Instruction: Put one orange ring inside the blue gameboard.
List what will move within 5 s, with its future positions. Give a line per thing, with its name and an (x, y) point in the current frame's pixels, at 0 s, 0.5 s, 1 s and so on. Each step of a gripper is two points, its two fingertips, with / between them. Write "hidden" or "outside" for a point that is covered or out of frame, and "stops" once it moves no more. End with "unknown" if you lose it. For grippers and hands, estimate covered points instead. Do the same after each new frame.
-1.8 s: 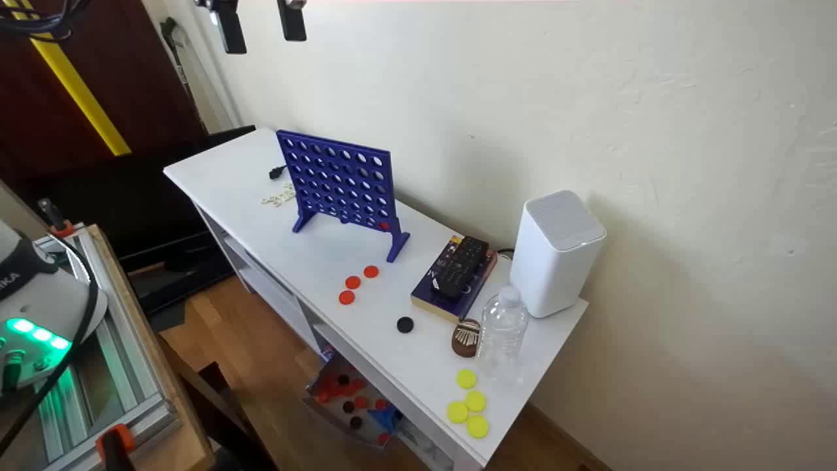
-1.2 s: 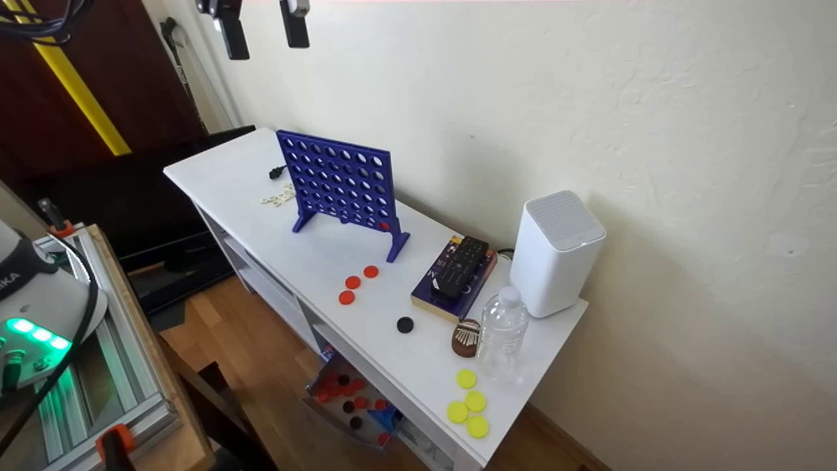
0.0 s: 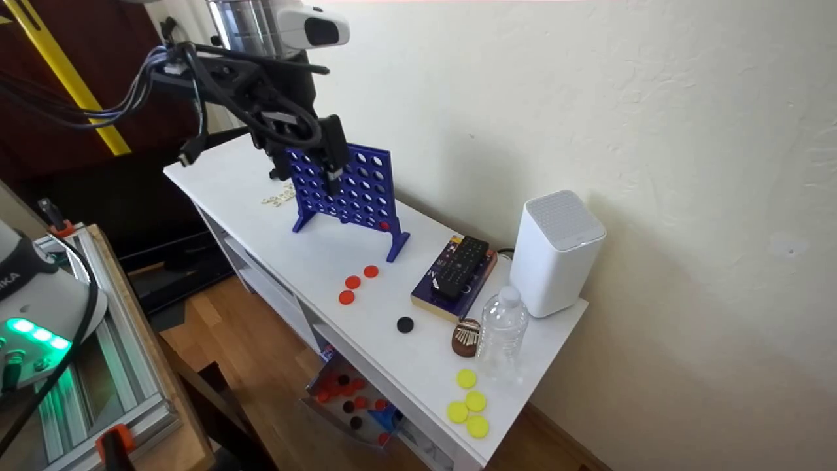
gripper: (334, 193)/(290, 179) (333, 196)/(290, 181) (344, 216)/(306, 195) (369, 242)/(334, 222) (375, 264)/(343, 242) (373, 269)/(342, 246) (375, 269)/(346, 246) (384, 271)/(356, 248) (386, 277)/(358, 254) (386, 280)/(360, 258) (386, 280)/(363, 261)

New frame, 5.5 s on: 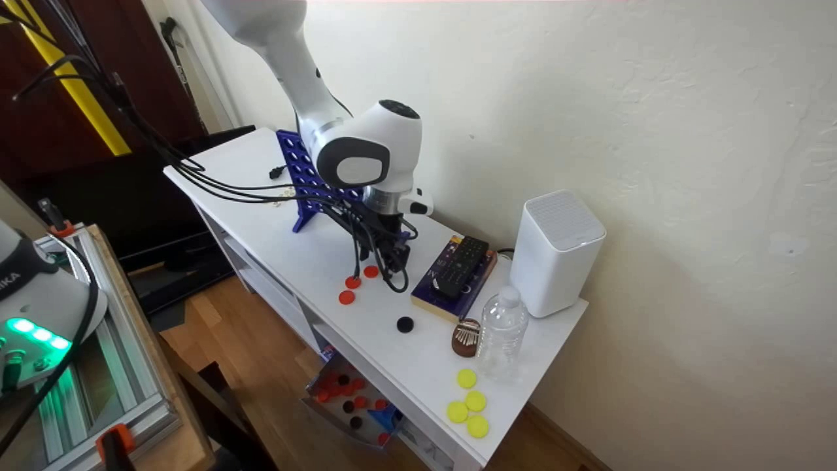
orange game disc: (371, 271) (371, 271) (371, 271) (371, 271) (371, 271) (371, 271) (373, 274) (374, 270) (368, 254) (362, 232) (357, 208)
gripper: (386, 280)/(365, 261) (386, 278)/(369, 264) (388, 279)/(363, 259) (386, 281)/(366, 266) (382, 279)/(366, 268) (379, 276)/(368, 269) (380, 278)/(369, 271) (381, 277)/(370, 270) (377, 259)/(365, 253) (368, 231)/(354, 227) (364, 199)/(350, 195)

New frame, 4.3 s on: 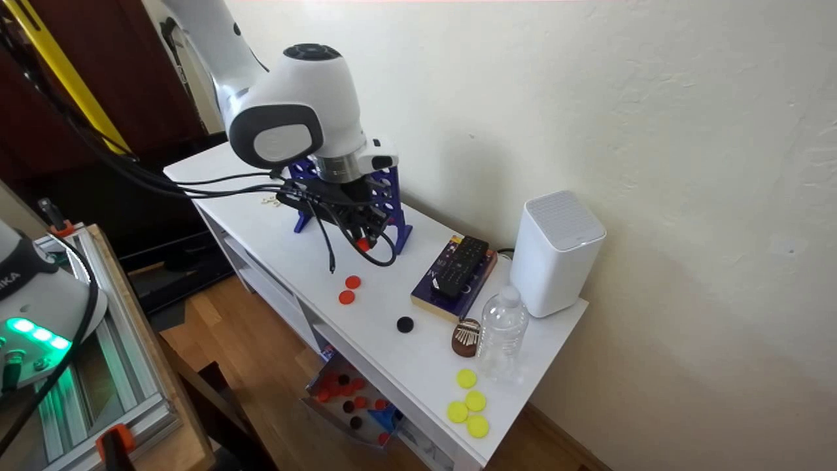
orange game disc: (364, 243) (359, 219) (355, 196) (352, 178) (350, 161) (348, 150) (347, 140) (350, 132) stops
gripper: (372, 245)/(359, 240) (365, 212)/(351, 209) (364, 192)/(350, 188) (361, 182)/(346, 178) (363, 164)/(347, 160) (358, 151)/(342, 148) (356, 139)/(340, 135) (361, 134)/(345, 129) stops

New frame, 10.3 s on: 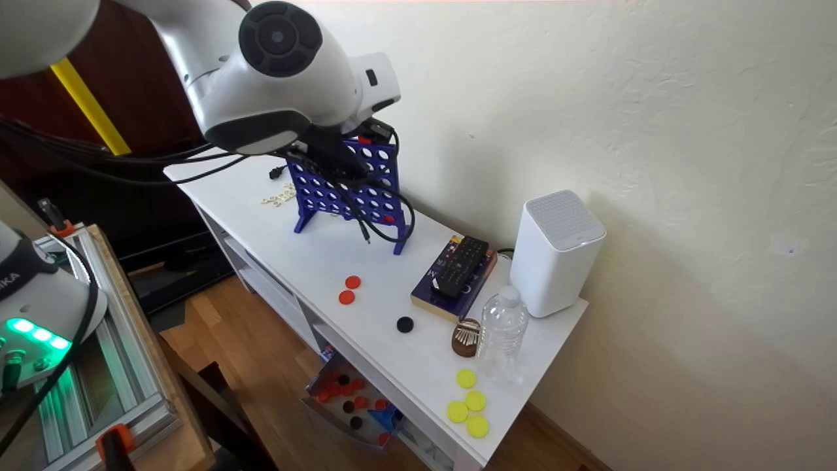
orange game disc: (365, 141) (365, 141) (365, 142) (365, 144) (364, 145) (362, 145) (362, 145) (362, 145) (361, 144) (361, 143) (366, 168)

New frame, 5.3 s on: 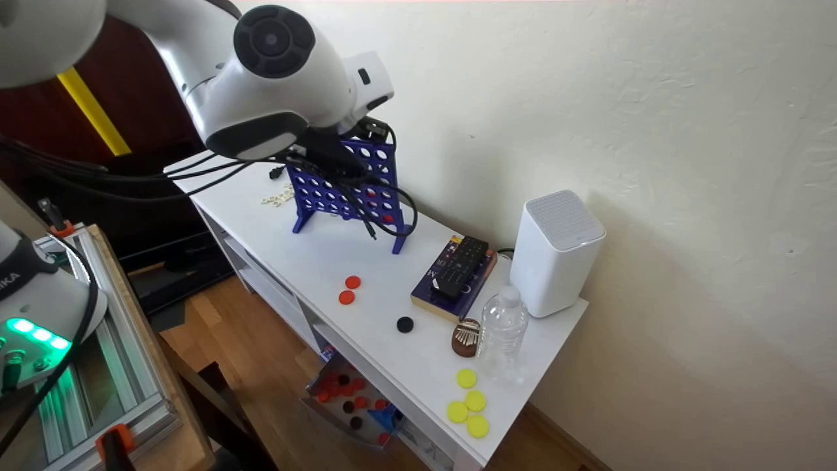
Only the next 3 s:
orange game disc: (370, 195) (379, 218) stops
gripper: (376, 143)/(349, 134) (381, 145)/(339, 131) (384, 134)/(342, 121) (394, 120)/(351, 105) (400, 118)/(356, 102) (389, 140)/(344, 122) (365, 158)/(317, 138)

